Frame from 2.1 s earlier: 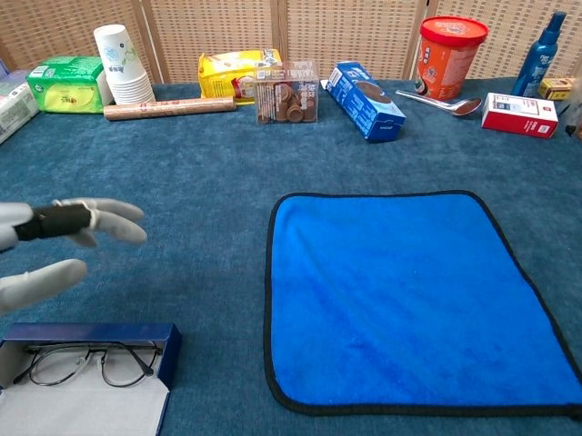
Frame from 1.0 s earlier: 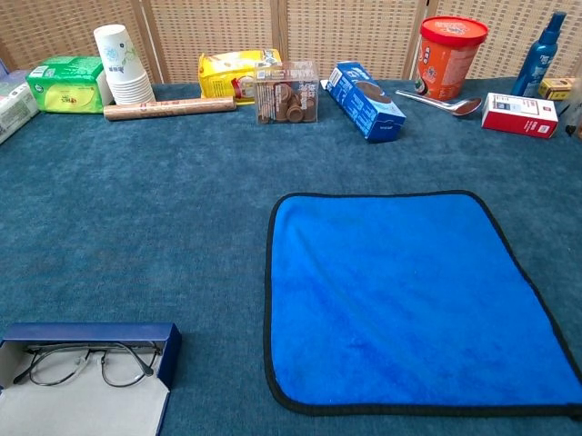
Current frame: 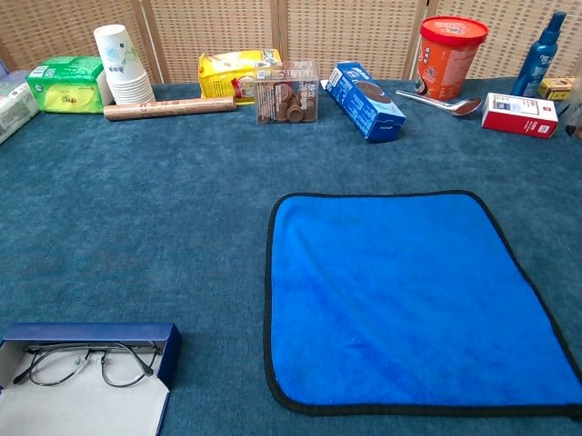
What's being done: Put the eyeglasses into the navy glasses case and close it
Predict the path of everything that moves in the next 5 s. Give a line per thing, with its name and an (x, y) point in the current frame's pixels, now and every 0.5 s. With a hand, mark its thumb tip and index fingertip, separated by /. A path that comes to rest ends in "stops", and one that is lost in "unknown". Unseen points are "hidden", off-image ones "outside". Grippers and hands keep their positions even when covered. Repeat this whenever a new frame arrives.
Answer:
navy glasses case: (85, 380) (85, 380) (85, 380) (85, 380) (87, 379) (88, 378) (93, 374) (94, 373) (94, 371) (99, 361) (104, 351)
dark-framed eyeglasses: (89, 364) (89, 364) (89, 364) (89, 364) (90, 363) (93, 362) (100, 355) (101, 354) (101, 353) (109, 346) (115, 340)
five-fingered robot hand: outside outside (0, 434)/(32, 411) (0, 434)/(45, 414) (0, 434)/(59, 412) (0, 434)/(66, 405) (0, 434)/(65, 385) (0, 434)/(51, 370) (0, 429)/(5, 409) (0, 411)/(2, 395) (6, 384)/(8, 366)

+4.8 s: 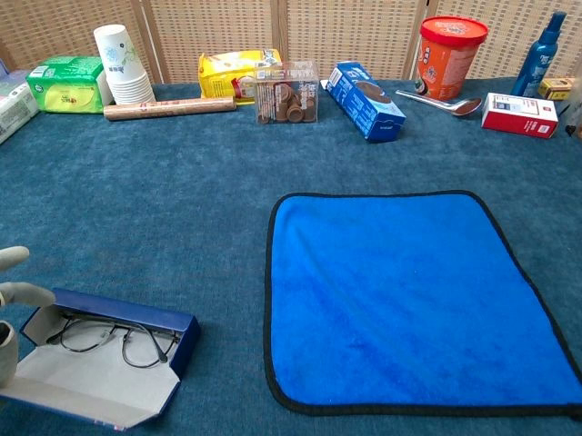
navy glasses case: (103, 355) (105, 344) (102, 332) (108, 319) (108, 311) (108, 311) (108, 311) (108, 311) (108, 311) (110, 310) (125, 298)
dark-framed eyeglasses: (115, 341) (115, 338) (116, 333) (116, 326) hidden hidden hidden hidden hidden hidden hidden
five-fingered robot hand: (0, 400)/(3, 381) (15, 362)/(15, 343) (30, 323)/(34, 299) (53, 289)/(70, 243) (67, 266)/(87, 182) (66, 258)/(78, 165) (26, 297)/(63, 198) (9, 320)/(77, 221) (41, 323)/(113, 232) (73, 322)/(137, 256) (95, 312)/(141, 268)

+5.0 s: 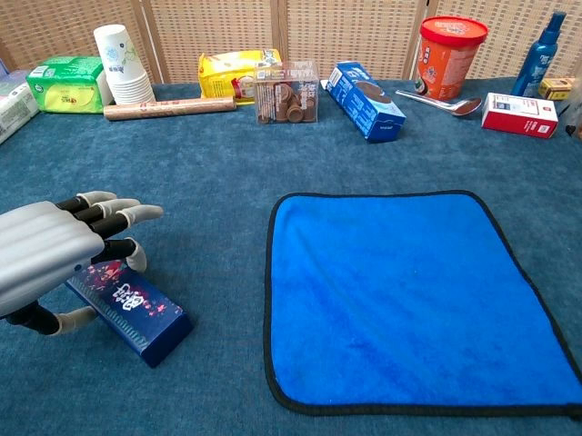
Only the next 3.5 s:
navy glasses case: (125, 298) (124, 262) (116, 234) (133, 234) stops
five-fingered robot hand: (95, 312)/(141, 268) (98, 273)/(136, 228) (95, 249)/(124, 207) (110, 248)/(148, 186) (65, 238)/(106, 149) outside outside outside

